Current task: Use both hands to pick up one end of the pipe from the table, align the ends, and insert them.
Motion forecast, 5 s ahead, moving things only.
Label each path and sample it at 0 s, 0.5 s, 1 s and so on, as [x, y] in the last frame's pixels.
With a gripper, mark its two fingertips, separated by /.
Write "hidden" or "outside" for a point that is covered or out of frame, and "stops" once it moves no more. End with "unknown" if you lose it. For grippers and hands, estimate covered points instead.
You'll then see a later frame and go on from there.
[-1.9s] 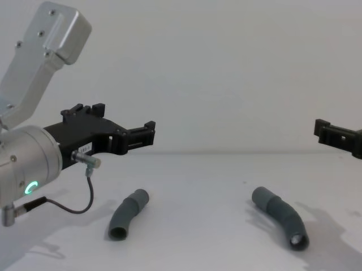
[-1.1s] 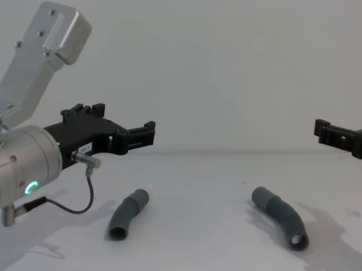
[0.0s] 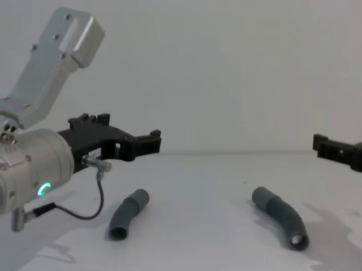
gray hose with white connector: [128, 212] [128, 212] [128, 212] [128, 212] [128, 212] [128, 212] [128, 212] [128, 211] [128, 212] [128, 212] [132, 195]
robot's left gripper: [109, 118]/[156, 136] [105, 148]/[155, 163] [90, 171]/[142, 186] [91, 184]/[144, 196] [95, 190]/[145, 199] [104, 191]/[152, 199] [110, 196]/[157, 206] [115, 202]/[149, 210] [124, 206]/[139, 210] [124, 207]/[139, 210] [127, 187]/[142, 191]
robot's right gripper: [315, 139]/outside [305, 180]/[351, 170] [295, 203]/[339, 190] [294, 205]/[339, 192] [294, 206]/[338, 192] [294, 206]/[339, 192] [294, 206]/[339, 192] [294, 206]/[339, 192] [294, 206]/[339, 192] [294, 205]/[338, 191] [288, 188]/[334, 173]

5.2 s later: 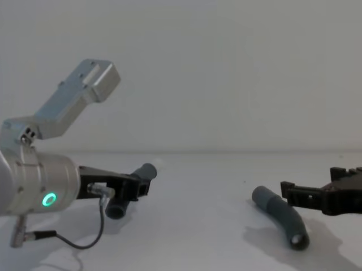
gray hose with white connector: [133, 188] [137, 173] [140, 164] [139, 161] [139, 163] [143, 168] [144, 172] [146, 170] [152, 161] [156, 158] [154, 160]
gray hose with gray socket: [283, 215] [283, 215] [283, 215] [283, 215] [281, 213] [278, 211] [278, 209] [280, 204] [280, 188] [283, 169] [292, 182]
robot's left gripper: [130, 180]/[145, 184] [139, 166]/[152, 172] [145, 154]/[156, 162] [146, 153]/[155, 162] [147, 155]/[154, 165] [151, 161]/[158, 171] [150, 165]/[158, 175] [151, 164]/[159, 173] [160, 152]/[167, 162] [164, 149]/[169, 160] [163, 154]/[167, 165]
robot's right gripper: [283, 187]/[330, 171] [269, 205]/[318, 188] [256, 210]/[305, 195] [258, 208]/[305, 195] [262, 220]/[310, 209] [268, 221]/[303, 214] [282, 220]/[295, 217] [284, 218]/[297, 215] [285, 196]/[296, 190] [289, 176]/[298, 167] [297, 189]/[303, 176]

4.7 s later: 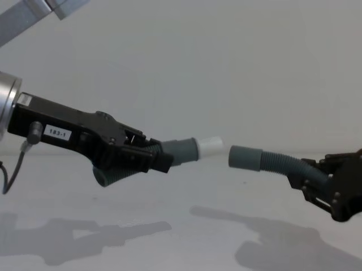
gray hose with white connector: [157, 159] [153, 161] [141, 161] [133, 167] [139, 171] [153, 174] [161, 177] [161, 178] [163, 178] [168, 176] [172, 173]
gray hose with gray socket: [285, 167] [297, 193] [312, 200] [318, 189] [313, 189] [307, 185] [306, 176] [305, 168] [305, 166] stops
robot's left gripper: [164, 152]/[169, 162] [162, 155]/[165, 166] [152, 154]/[152, 165] [143, 161]/[143, 172] [148, 165]/[147, 175] [164, 168]/[164, 178] [170, 171]/[170, 181] [170, 173]/[170, 183] [170, 172]/[171, 182] [175, 170]/[176, 179] [180, 168]/[180, 178]
robot's right gripper: [291, 177]/[299, 166] [305, 202]/[309, 186] [322, 211]/[325, 195] [327, 198]/[330, 182] [325, 197]/[328, 181] [318, 199]/[321, 183] [316, 185]/[320, 170] [315, 178]/[320, 163] stops

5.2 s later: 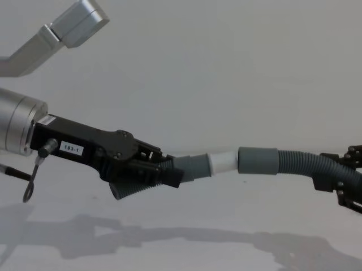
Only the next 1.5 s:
gray hose with white connector: [174, 172] [181, 172] [188, 171] [192, 171]
robot's left gripper: [181, 167]/[181, 177] [185, 165]/[185, 175] [193, 167]/[194, 176] [202, 167]/[203, 176]

